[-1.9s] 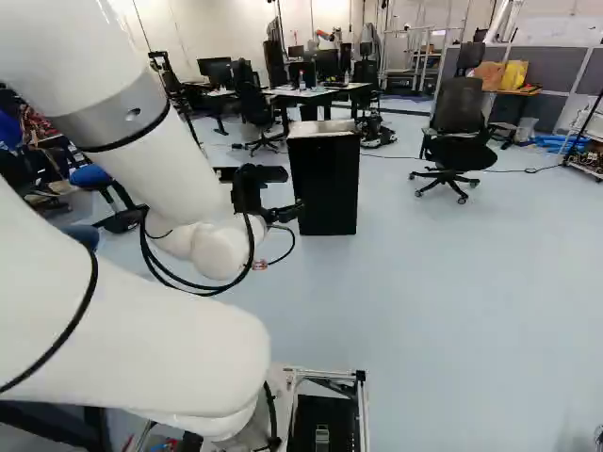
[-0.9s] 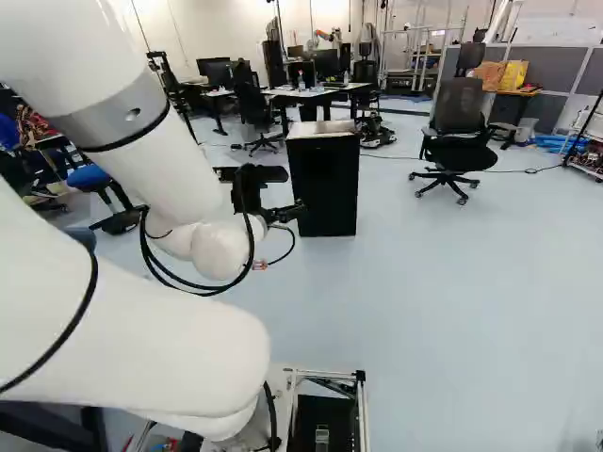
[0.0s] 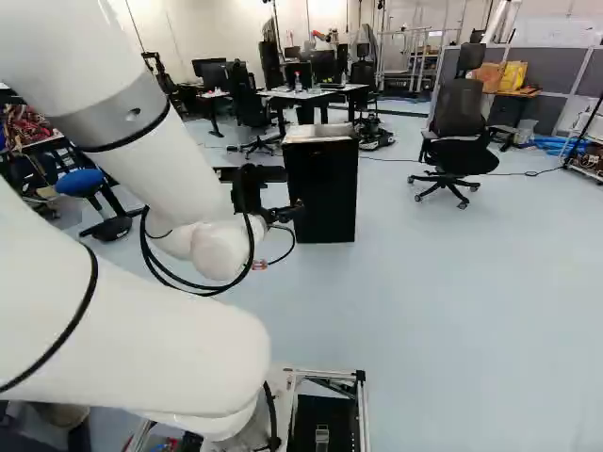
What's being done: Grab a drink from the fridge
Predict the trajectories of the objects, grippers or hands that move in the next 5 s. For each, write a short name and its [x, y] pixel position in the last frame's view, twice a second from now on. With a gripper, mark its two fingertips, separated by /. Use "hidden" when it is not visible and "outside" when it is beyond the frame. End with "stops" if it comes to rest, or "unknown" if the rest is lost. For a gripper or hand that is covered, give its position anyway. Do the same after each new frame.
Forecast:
black mini fridge door: [322, 193] [320, 196] [319, 199] [318, 203] [318, 207] [319, 210] [320, 215] [322, 219] [323, 223] [325, 228] [326, 232]

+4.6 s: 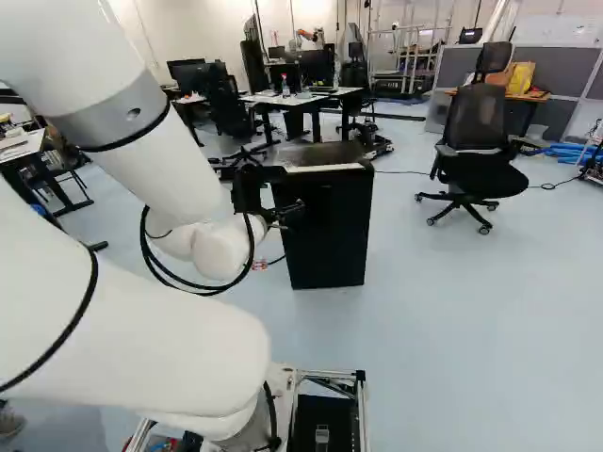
black mini fridge door: [325, 229] [326, 233] [328, 234] [330, 236] [333, 237] [336, 238] [339, 239] stops

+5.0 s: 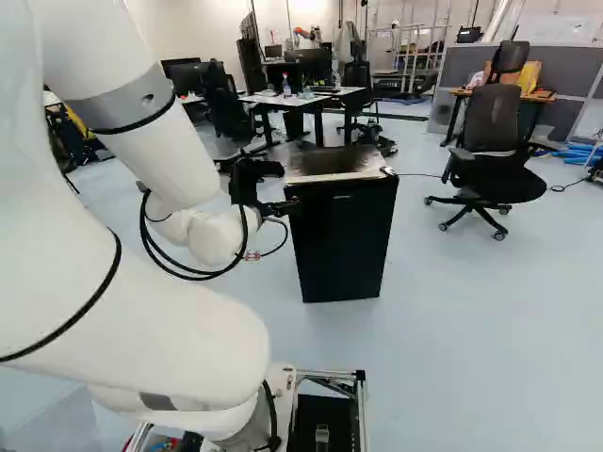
black gripper with orange fingertips: [245, 196]/[299, 200] [246, 194]/[297, 199] [247, 194]/[295, 199] [248, 193]/[293, 199] [252, 194]/[292, 200] [255, 194]/[291, 202] [258, 195]/[293, 201] [261, 196]/[295, 201] [263, 195]/[296, 200] [269, 191]/[298, 198] [274, 190]/[301, 198]

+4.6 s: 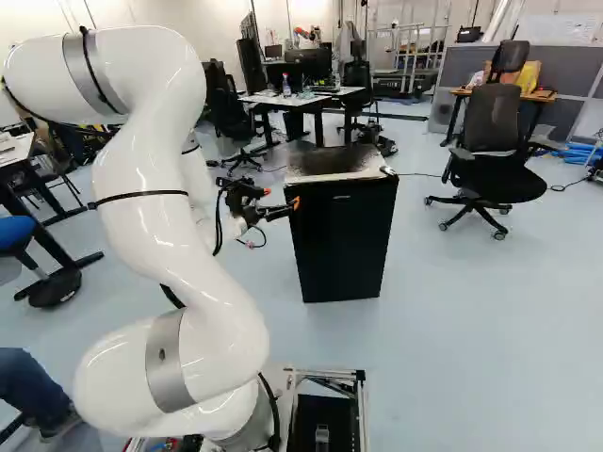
black mini fridge door: [341, 240] [341, 240] [341, 240] [341, 240] [341, 240] [342, 242] [342, 246] [343, 249] [344, 252] [345, 255] [347, 258]
black gripper with orange fingertips: [270, 190]/[299, 198] [275, 189]/[302, 199] [280, 189]/[306, 199] [283, 188]/[308, 200] [285, 188]/[309, 201] [287, 190]/[312, 204] [288, 194]/[314, 209] [290, 200]/[316, 215] [292, 204]/[318, 222] [295, 209]/[321, 228] [299, 214]/[324, 234]

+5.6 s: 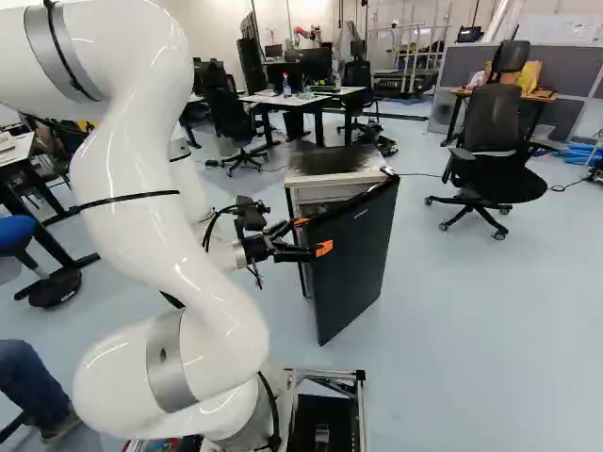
black mini fridge door: [351, 263] [355, 267] [361, 270] [366, 272] [371, 273] [379, 275] [387, 277] [396, 277] [405, 277] [415, 278] [418, 277]
black gripper with orange fingertips: [310, 220]/[333, 244] [322, 227]/[341, 254] [334, 234]/[350, 266] [348, 234]/[359, 267] [362, 234]/[368, 269] [377, 236]/[379, 274] [392, 238]/[389, 280] [408, 240]/[400, 281] [425, 241]/[412, 283] [441, 243]/[423, 284] [442, 237]/[430, 278]

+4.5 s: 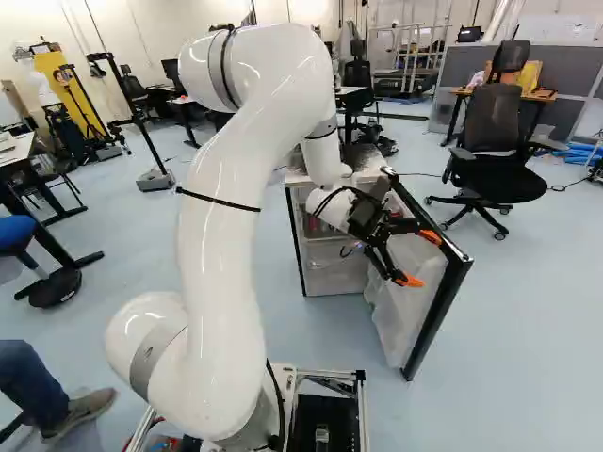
black gripper with orange fingertips: [441, 243]/[423, 284] [442, 237]/[430, 278] [443, 231]/[437, 272] [438, 224]/[439, 264] [410, 215]/[424, 249] [385, 206]/[410, 236] [366, 203]/[397, 229] [350, 204]/[382, 223] [334, 206]/[367, 217] [323, 211]/[358, 222] [321, 210]/[354, 218]

